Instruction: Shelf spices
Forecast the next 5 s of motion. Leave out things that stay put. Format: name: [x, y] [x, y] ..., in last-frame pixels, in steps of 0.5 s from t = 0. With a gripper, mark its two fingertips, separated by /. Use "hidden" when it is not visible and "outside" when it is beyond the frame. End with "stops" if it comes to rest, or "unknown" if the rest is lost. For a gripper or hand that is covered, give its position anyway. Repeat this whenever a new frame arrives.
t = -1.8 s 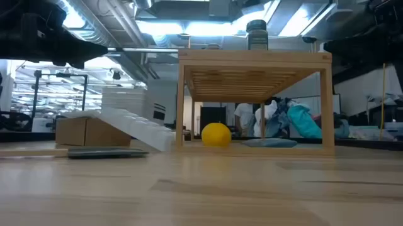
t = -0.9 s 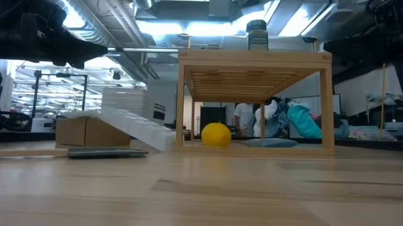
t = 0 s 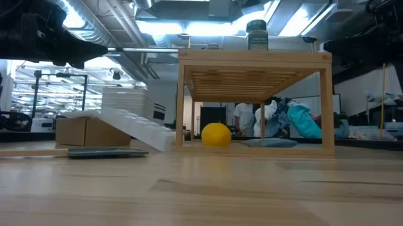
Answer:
green oregano jar: [258, 41] [258, 41] [258, 41] [258, 41] [258, 41] [255, 41] [250, 41] stops
robot's right gripper: [330, 47]/[327, 49] [329, 47]/[326, 49] [333, 25]/[323, 35] [322, 14]/[313, 28] [287, 18]/[287, 23] [266, 40]/[266, 48] [262, 48]/[260, 58] [259, 44]/[258, 55] stops

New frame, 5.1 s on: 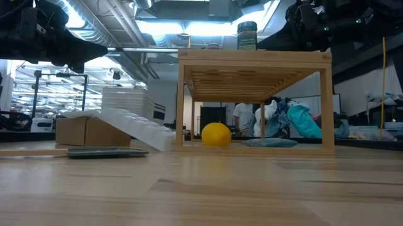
green oregano jar: [247, 41] [247, 41] [247, 41] [247, 41] [247, 41] [251, 23] hidden hidden [131, 22] [129, 46] [126, 76]
robot's right gripper: [258, 44]/[258, 54] [258, 42]/[257, 54] [253, 37]/[253, 55] [242, 49]/[244, 65] [242, 50]/[243, 59] [247, 20]/[245, 33] outside outside [112, 14]/[135, 39] [93, 73]/[117, 87] [96, 119]/[117, 124]

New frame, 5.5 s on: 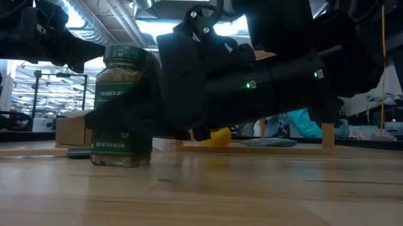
robot's left gripper: [107, 52]/[107, 52] [107, 52]/[107, 52] [107, 52]/[107, 52] [107, 52]/[107, 52] [107, 52]/[107, 52] [107, 52]/[107, 52] [107, 45]/[107, 45] [111, 36]/[111, 36] [118, 42]/[117, 36] [125, 37]/[122, 30] [160, 36]/[160, 32]
robot's right gripper: [85, 115]/[124, 125] [88, 68]/[121, 90] [98, 29]/[121, 53] outside outside outside outside [266, 14]/[270, 13] [261, 18]/[264, 18] [243, 34]/[247, 34] [239, 45]/[241, 44]

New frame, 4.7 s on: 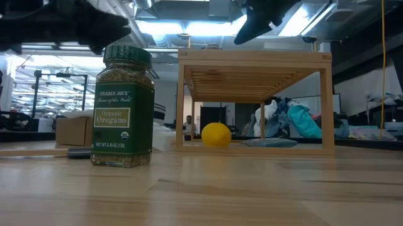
robot's left gripper: [134, 29]/[132, 22] [173, 50]/[175, 48] [190, 51]/[192, 46] [206, 55]/[208, 52] [207, 55]/[208, 51] [206, 57]/[207, 54] [203, 66]/[204, 63] [203, 67]/[204, 63] [203, 66]/[204, 63] [205, 60]/[207, 56] [204, 62]/[207, 58]
robot's right gripper: [237, 41]/[240, 41] [239, 45]/[241, 44] [239, 44]/[241, 44] [235, 47]/[237, 46] [224, 65]/[226, 64] [216, 67]/[218, 67] [214, 65]/[216, 65] [212, 64]/[215, 64] [212, 64]/[215, 64] [213, 65]/[216, 65] [209, 60]/[211, 61]

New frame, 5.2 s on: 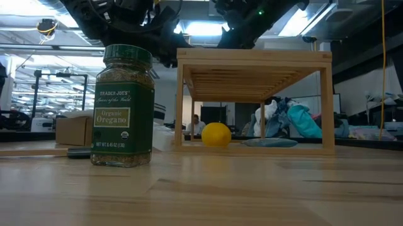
small clear spice jar: hidden hidden [188, 35] [157, 26] [122, 25] [104, 64] [96, 96] [90, 123] [93, 127] stops
robot's left gripper: [204, 62]/[207, 58] [205, 60]/[207, 57] [198, 39]/[202, 33] [162, 17]/[168, 8] [131, 25]/[135, 11] [121, 80]/[128, 70] [104, 123]/[113, 121] [100, 129]/[110, 129] [110, 134]/[122, 133] [114, 135]/[127, 136] [119, 136]/[131, 136]
robot's right gripper: [210, 61]/[212, 62] [223, 62]/[224, 63] [249, 60]/[250, 59] [272, 50]/[273, 48] [291, 36]/[292, 36] [301, 22]/[302, 25] stops

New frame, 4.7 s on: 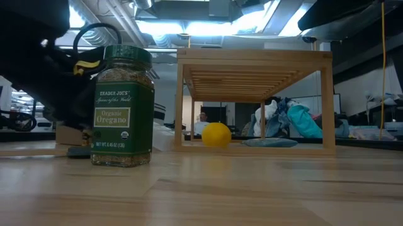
robot's left gripper: [117, 135]/[130, 135] [120, 133]/[131, 133] [132, 105]/[143, 102] [166, 47]/[174, 41] [173, 26]/[178, 18] [177, 57]/[178, 50] [185, 67]/[186, 63] [197, 69]/[196, 64] [210, 67]/[209, 62] [218, 74]/[218, 71] [220, 67]/[220, 65]
robot's right gripper: [302, 23]/[303, 25] [302, 23]/[303, 25] [302, 22]/[303, 25] [296, 20]/[297, 21] [295, 18]/[296, 20] [295, 17]/[296, 20] [294, 14]/[295, 17] [291, 9]/[292, 13] stops

